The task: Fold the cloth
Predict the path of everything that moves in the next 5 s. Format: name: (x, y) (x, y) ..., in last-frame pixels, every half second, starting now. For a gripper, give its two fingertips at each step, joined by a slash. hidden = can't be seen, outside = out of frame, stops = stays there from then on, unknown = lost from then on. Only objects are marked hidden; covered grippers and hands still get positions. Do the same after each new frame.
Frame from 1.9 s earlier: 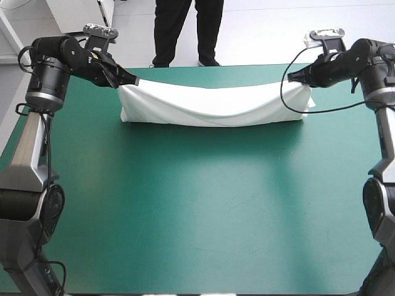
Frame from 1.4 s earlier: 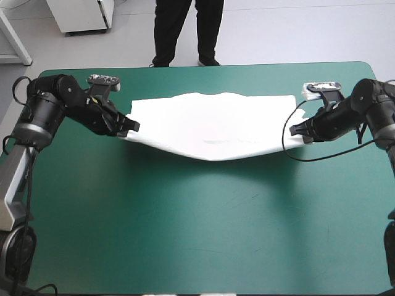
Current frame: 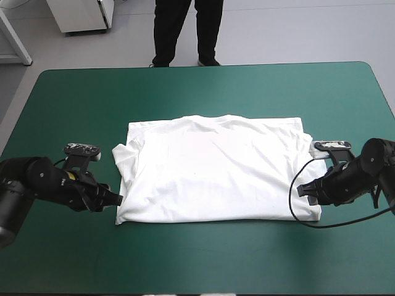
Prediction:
white cloth garment: (218, 170) (218, 170) (218, 170) (218, 170) (218, 170) (218, 170) (217, 169) (217, 162) (215, 152) (212, 149) (211, 147)
left gripper: (99, 211)/(109, 191) (108, 221)/(113, 201) (122, 219)/(121, 201) (125, 217)/(124, 204) (125, 215)/(127, 210) (125, 214)/(127, 212) (123, 208)/(126, 206) (115, 190)/(118, 188) (110, 167)/(113, 165) (118, 144)/(121, 142) (126, 133)/(128, 131)
right gripper: (311, 205)/(325, 195) (304, 206)/(322, 201) (308, 208)/(325, 203) (308, 211)/(326, 207) (304, 215)/(325, 211) (307, 217)/(319, 215) (311, 214)/(313, 212) (312, 193)/(314, 191) (314, 164)/(316, 162) (306, 138)/(309, 136) (295, 128)/(297, 126)

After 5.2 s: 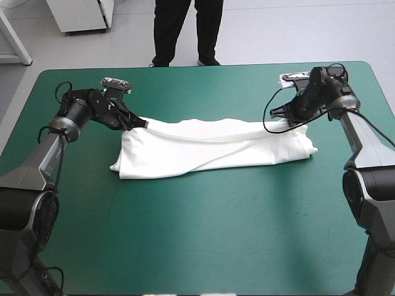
left gripper: (128, 131)/(130, 128) (150, 132)/(152, 129) (172, 133)/(175, 131) (194, 134)/(197, 132) (206, 143)/(209, 141) (214, 149)/(217, 147) stops
right gripper: (291, 126)/(293, 125) (313, 132)/(315, 130) (335, 138)/(337, 136) (357, 144)/(360, 142) (340, 138)/(343, 136) (324, 134)/(325, 131) (331, 141)/(313, 132) (317, 138)/(303, 129) (297, 137)/(291, 132) (282, 131)/(282, 127) (279, 114)/(279, 110)

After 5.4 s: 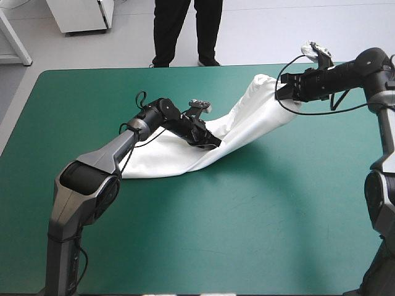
white cloth garment: (208, 134) (193, 136) (183, 140) (175, 146) (168, 150) (168, 150) (169, 150) (169, 150) (170, 150) (170, 150) (224, 132)
left gripper: (213, 149)/(216, 147) (158, 117)/(161, 116) (131, 103)/(135, 101) (124, 100)/(127, 98) (118, 98)/(121, 96) (116, 98)/(119, 96) (115, 98)/(118, 97) (114, 99)/(117, 97) (114, 99)/(117, 97) (115, 99)/(118, 97) (118, 99)/(121, 97)
right gripper: (276, 99)/(276, 95) (239, 100)/(239, 96) (206, 110)/(205, 107) (176, 128)/(175, 124) (154, 142)/(153, 138) (175, 142)/(173, 138) (196, 142)/(193, 139) (209, 143)/(205, 140) (207, 146)/(205, 142) (206, 148)/(204, 145) (259, 125)/(258, 122)

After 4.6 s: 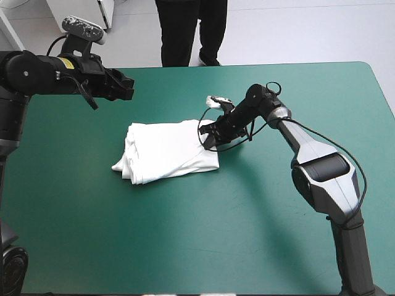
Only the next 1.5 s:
white cloth garment: (170, 150) (240, 133) (294, 145) (312, 155)
left gripper: (115, 99)/(118, 97) (118, 99)/(121, 98) (121, 100)/(124, 98) (123, 101)/(127, 99)
right gripper: (206, 149)/(204, 146) (276, 129)/(275, 126) (334, 154)/(333, 150) (354, 166)/(352, 163)

